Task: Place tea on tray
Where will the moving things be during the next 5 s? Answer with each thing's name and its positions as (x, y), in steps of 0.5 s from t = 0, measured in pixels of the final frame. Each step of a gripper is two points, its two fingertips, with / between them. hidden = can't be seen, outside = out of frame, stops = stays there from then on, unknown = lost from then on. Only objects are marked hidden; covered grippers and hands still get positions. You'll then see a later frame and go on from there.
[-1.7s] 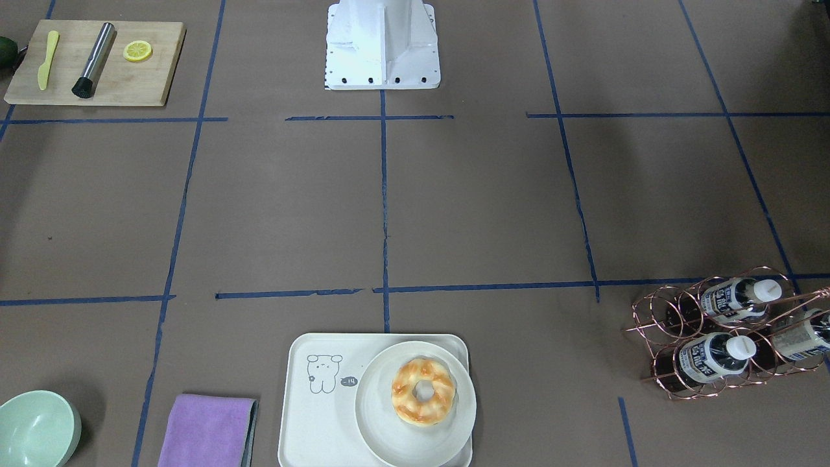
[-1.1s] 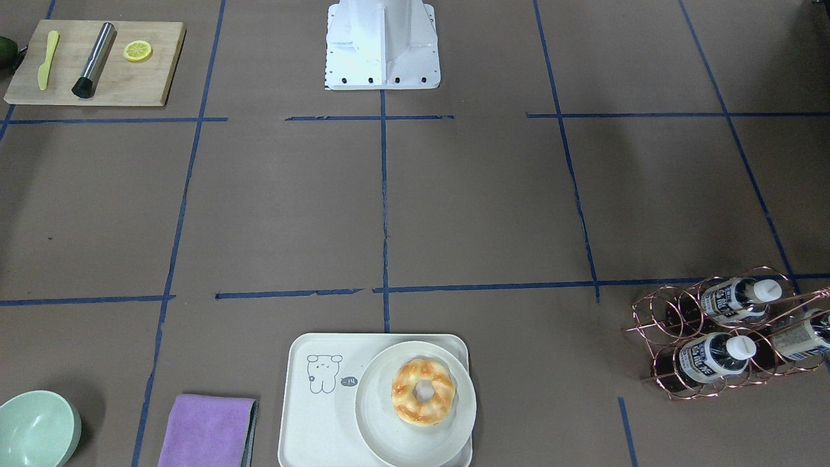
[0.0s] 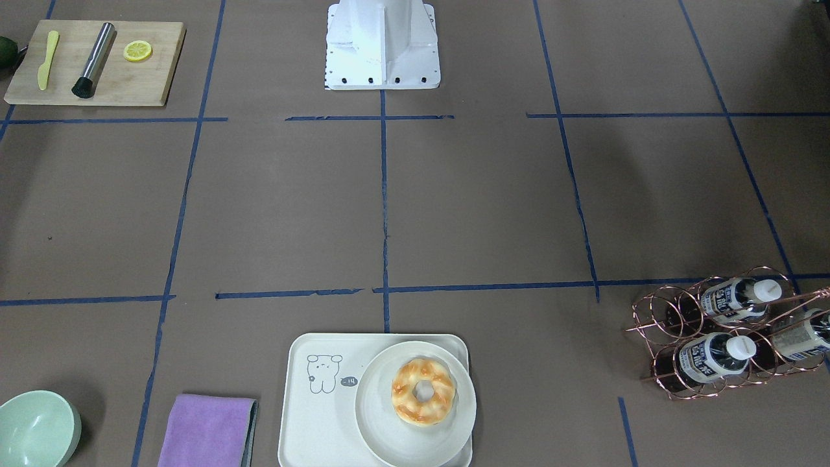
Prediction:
robot's left gripper: outside outside/(827, 211) (823, 237)/(766, 237) (784, 255)/(730, 260) (776, 276)/(724, 281) (776, 284)/(725, 288) (786, 287)/(736, 291) (788, 290)/(744, 294) (787, 292)/(745, 296) (785, 294)/(746, 298) (781, 297)/(750, 300)

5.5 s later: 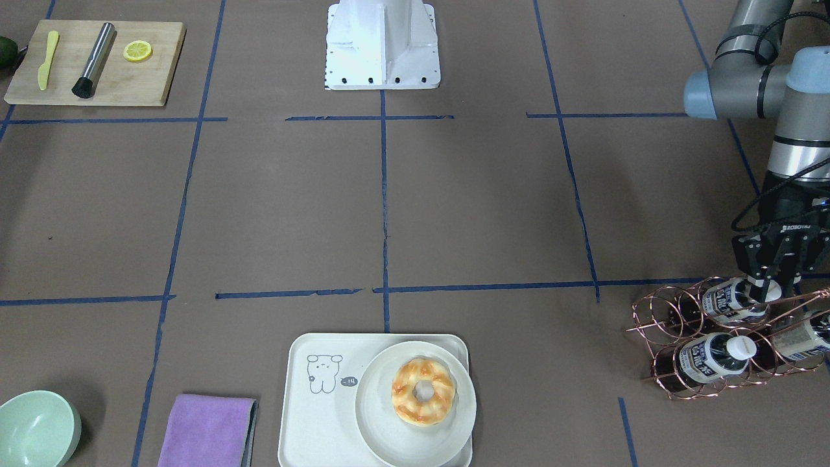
dark tea bottle with white cap: (721, 304) (731, 300) (740, 297) (750, 294) (757, 287) (759, 274) (738, 238) (698, 209) (573, 208) (447, 206) (406, 217)
robot's left gripper: (777, 298)/(754, 300) (777, 297)/(757, 299) (794, 297)/(773, 298) (808, 292)/(787, 293) outside/(815, 288) outside outside (765, 186)/(739, 185) (576, 167)/(551, 166) (464, 179)/(441, 179) (414, 198)/(392, 199)

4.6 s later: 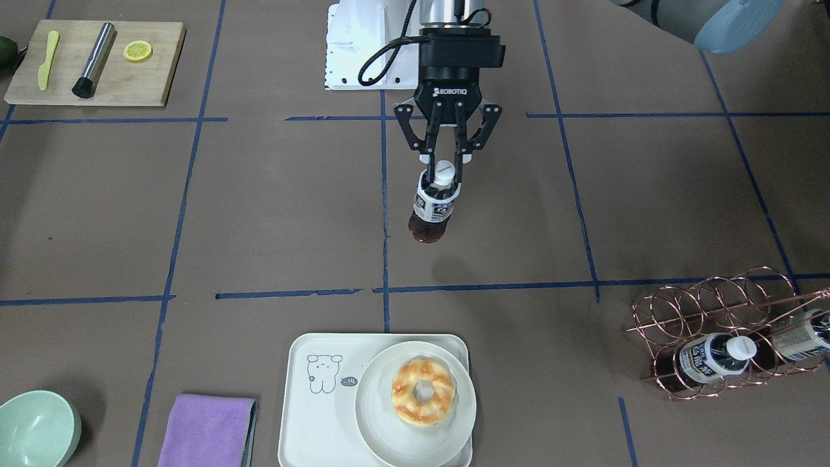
dark tea bottle with white cap: (434, 206) (403, 218) (386, 224) (382, 226) stops
robot's left gripper: (456, 182)/(433, 182) (411, 198)/(389, 199) (399, 201)/(378, 202) (398, 201)/(376, 203) (409, 196)/(367, 198) (426, 172)/(367, 169) (529, 172)/(473, 167) (684, 169)/(623, 165) outside/(771, 156) outside outside

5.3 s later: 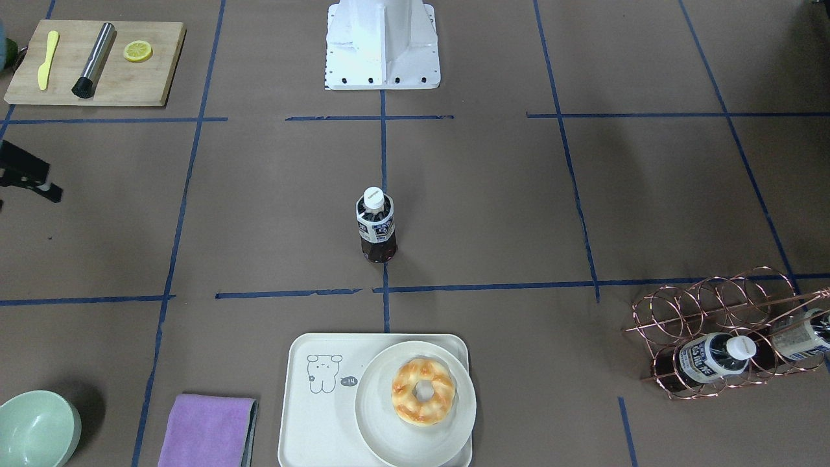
robot's right gripper: (55, 203)/outside (242, 191)/(187, 193) (351, 168)/(294, 165) (403, 190)/(345, 188) (406, 208)/(353, 207) (400, 210)/(355, 211) (393, 211)/(357, 212) (392, 210)/(358, 211) (392, 210)/(360, 211) (391, 209)/(361, 210) (389, 200)/(360, 201)

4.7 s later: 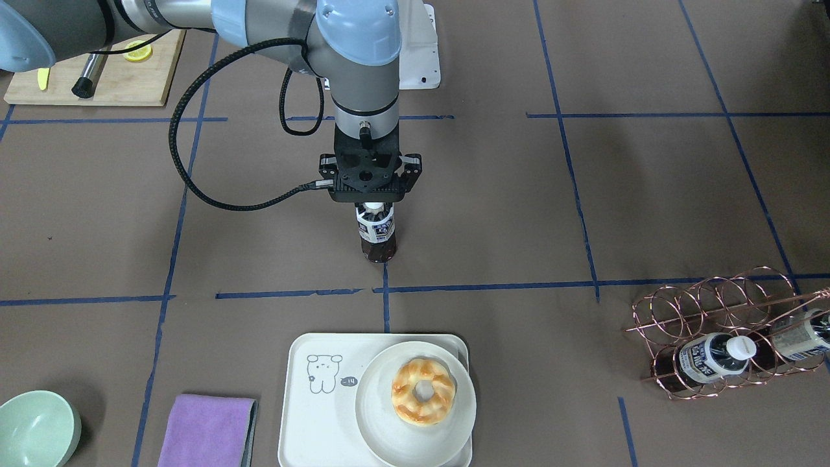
dark tea bottle with white cap: (376, 227) (376, 227) (376, 227) (376, 227) (376, 227) (365, 246) (352, 274) (332, 322) (313, 368) stops
robot's right gripper: (390, 207)/(360, 208) (391, 197)/(363, 197) (391, 200)/(362, 201) (389, 204)/(359, 205) (388, 204)/(361, 205) (386, 206)/(366, 207) (357, 255)/(334, 256) (327, 341)/(302, 341) (311, 359)/(286, 359) (315, 357)/(291, 357) (328, 352)/(293, 353)

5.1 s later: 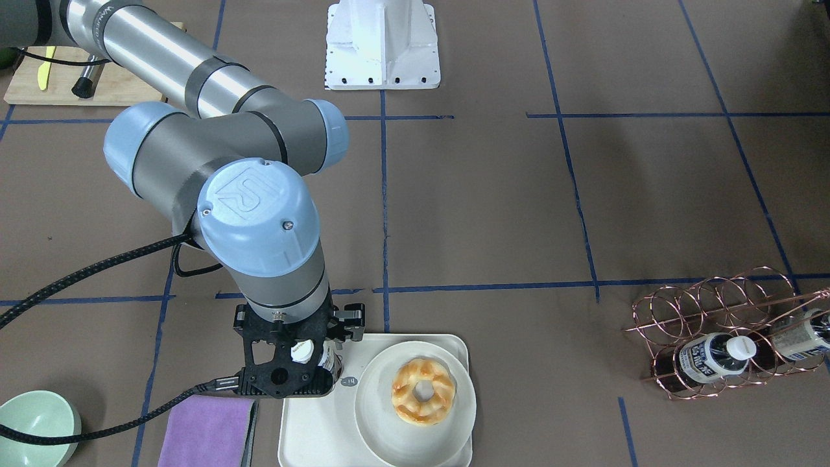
robot's right gripper: (334, 351)/(289, 352) (335, 344)/(263, 346) (191, 313)/(115, 323) (27, 258)/outside outside outside outside outside stops

